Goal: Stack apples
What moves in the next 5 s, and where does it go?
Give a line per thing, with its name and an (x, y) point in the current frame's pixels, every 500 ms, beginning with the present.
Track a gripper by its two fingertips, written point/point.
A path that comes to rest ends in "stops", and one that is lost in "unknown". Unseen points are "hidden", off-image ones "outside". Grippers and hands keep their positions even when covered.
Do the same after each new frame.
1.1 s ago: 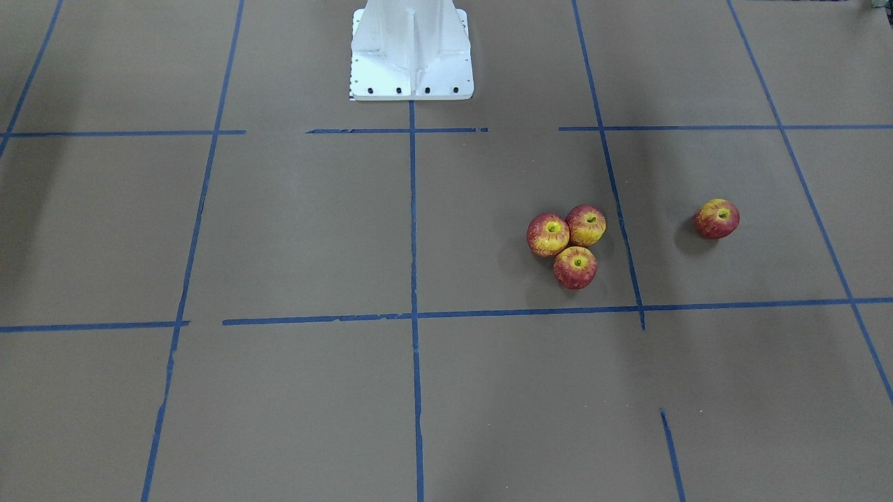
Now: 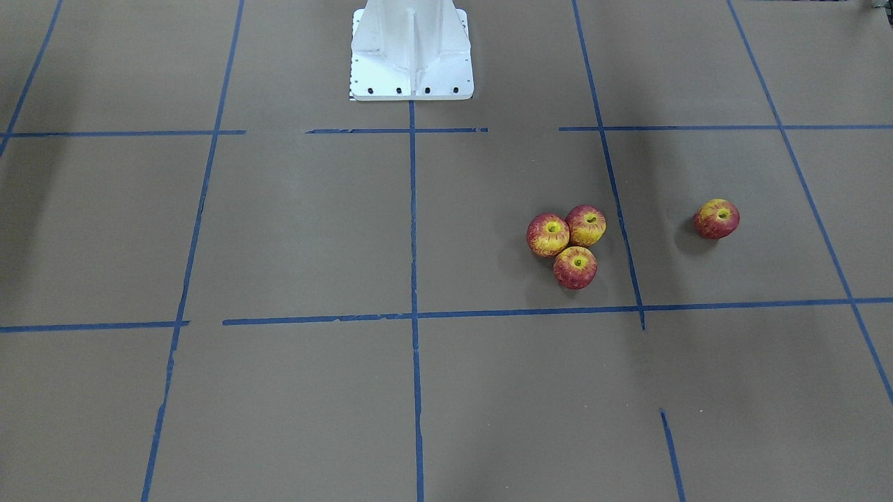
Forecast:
red-yellow apple: (716, 219) (716, 219) (716, 219) (716, 219) (716, 219) (711, 212) (698, 196) (666, 199) (626, 211) (586, 223) (580, 224)
robot's left gripper: outside (884, 204)/(836, 202) (782, 209)/(740, 209) (748, 210)/(706, 210) (738, 216)/(696, 216) (729, 225)/(695, 225) (719, 202)/(685, 201) (648, 211)/(615, 211) (607, 225)/(573, 227) (597, 228)/(563, 231) (597, 229)/(561, 231)

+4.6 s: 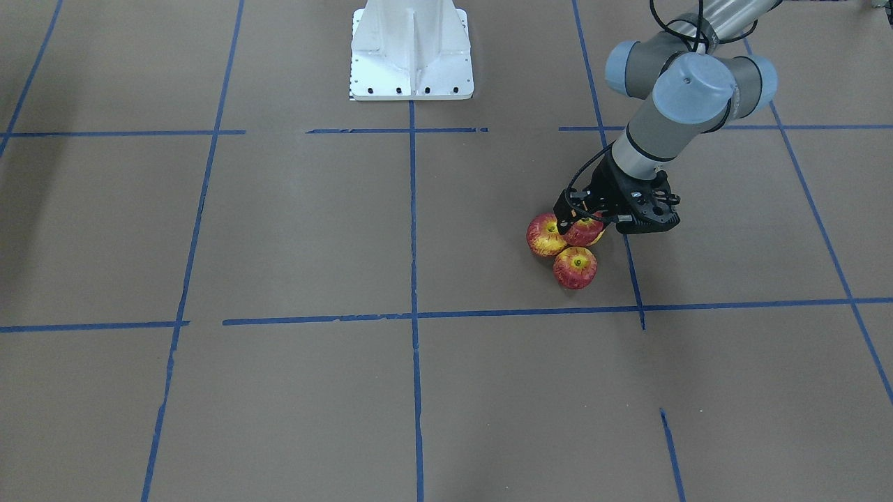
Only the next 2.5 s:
robot's left gripper: (596, 229)/(563, 231) (599, 228)/(560, 230) (622, 226)/(575, 228) (776, 215)/(718, 213) outside outside

